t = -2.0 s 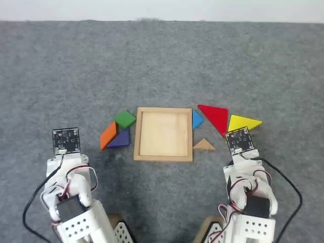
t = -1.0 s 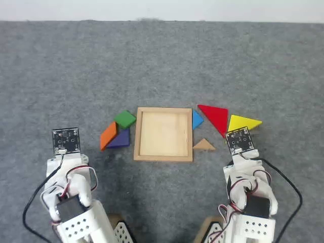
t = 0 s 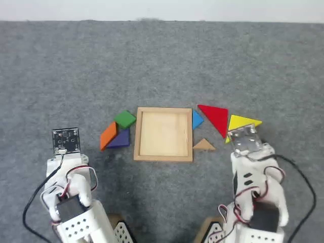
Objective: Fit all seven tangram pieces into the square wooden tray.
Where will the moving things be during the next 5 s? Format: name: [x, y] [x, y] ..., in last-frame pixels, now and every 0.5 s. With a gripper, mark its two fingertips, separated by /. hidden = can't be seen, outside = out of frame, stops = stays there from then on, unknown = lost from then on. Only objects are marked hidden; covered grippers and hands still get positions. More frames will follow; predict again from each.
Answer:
large red triangle: [216, 118] [216, 118] [216, 118] [216, 118] [216, 118] [216, 118] [217, 118] [219, 120] [221, 123] stops
right gripper: [242, 156]/[247, 154] [220, 115]/[226, 111] [209, 120]/[222, 109] [213, 122]/[229, 109] [213, 122]/[230, 108] [213, 122]/[230, 108] [214, 122]/[230, 109] [216, 122]/[230, 111] [215, 121]/[230, 111] [214, 120]/[231, 109] [216, 123]/[234, 112]

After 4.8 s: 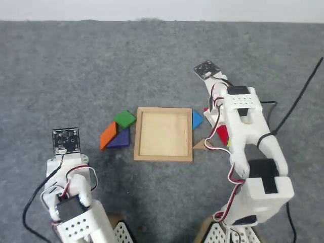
large red triangle: [222, 124] [222, 124] [222, 124] [222, 124] [220, 127] [216, 129] [210, 130] [181, 128] [152, 128] [153, 131] [153, 131]
right gripper: [217, 122]/[234, 111] [216, 124]/[233, 113] [216, 126]/[234, 115] [216, 125]/[234, 115] [212, 129]/[229, 118] [209, 132]/[226, 122] [204, 133]/[221, 124] [175, 130]/[194, 123] [146, 130]/[165, 123] [150, 133]/[168, 126] [158, 132]/[172, 127]

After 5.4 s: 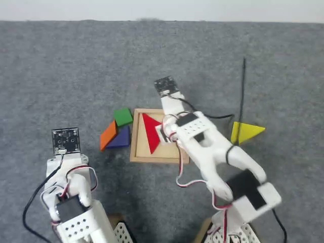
square wooden tray: [160, 136] [157, 134] [157, 134] [161, 134] [172, 134] [179, 135] stops
large red triangle: [153, 131] [143, 130] [142, 131] [146, 132] [156, 133] [163, 133] stops
small tan triangle: hidden hidden hidden hidden [207, 145] hidden [218, 145] stops
right gripper: [164, 132]/[175, 128] [158, 132]/[167, 128] [167, 131]/[175, 128] [177, 129]/[184, 127] [187, 128]/[195, 127] [207, 124]/[216, 123] [228, 118]/[241, 120] [232, 120]/[247, 129] [233, 121]/[250, 134] stops

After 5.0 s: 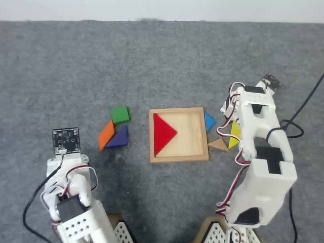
large yellow triangle: [242, 132] [243, 126] [244, 122] [244, 121] [245, 120] [245, 120] [245, 120] [239, 117] [218, 114] [193, 119] [183, 129]
right gripper: [234, 120]/[249, 135] [237, 115]/[250, 130] [239, 111]/[251, 127] [239, 110]/[250, 126] [240, 108]/[250, 126] [240, 108]/[250, 125] [240, 107]/[250, 125] [233, 106]/[245, 122] [209, 108]/[225, 115] [184, 122]/[200, 115] [176, 136]/[189, 122]

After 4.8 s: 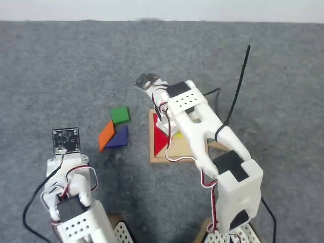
square wooden tray: [179, 135] [179, 135] [179, 135] [179, 135] [179, 135] [179, 135] [181, 135] [186, 135] [190, 136] [193, 136] [193, 136]
large red triangle: [163, 133] [163, 133] [163, 133] [163, 133] [163, 133] [163, 134] [165, 133] [170, 131] [175, 128] [179, 127] [179, 127]
large yellow triangle: [183, 126] [183, 132] [183, 139] [183, 144] [182, 145] [181, 146] [183, 144] [192, 138] [200, 133] [203, 127] [199, 125]
small tan triangle: [218, 145] hidden hidden hidden hidden hidden hidden hidden hidden [228, 146] [228, 146]
right gripper: [175, 134]/[189, 120] [177, 140]/[188, 125] [178, 146]/[187, 130] [179, 151]/[186, 135] [179, 153]/[184, 136] [180, 155]/[183, 138] [182, 152]/[185, 135] [186, 144]/[191, 127] [191, 135]/[198, 119] [193, 122]/[201, 108] [192, 108]/[200, 98]

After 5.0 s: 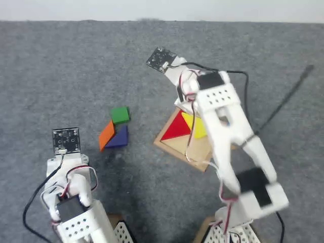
square wooden tray: [193, 136] [193, 136] [194, 136] [194, 136] [194, 136] [197, 138] [202, 140] [202, 140] [201, 140] [201, 140] [192, 140]
large red triangle: [179, 127] [179, 127] [179, 127] [180, 127] [180, 127] [182, 130] [187, 134] [187, 135] [187, 136] [187, 136] [177, 140]
large yellow triangle: [199, 125] hidden [202, 123] [202, 123] [202, 123] [203, 123] [205, 124] [204, 124] [204, 124] [204, 124] [189, 124]
right gripper: [192, 108]/[200, 98] [185, 131]/[192, 124] [193, 124]/[199, 119] [197, 133]/[203, 130] [200, 141]/[206, 140] [208, 138]/[214, 138] [221, 131]/[227, 130] [217, 128]/[223, 126] [219, 127]/[226, 125] [223, 133]/[229, 131] [210, 129]/[216, 127]

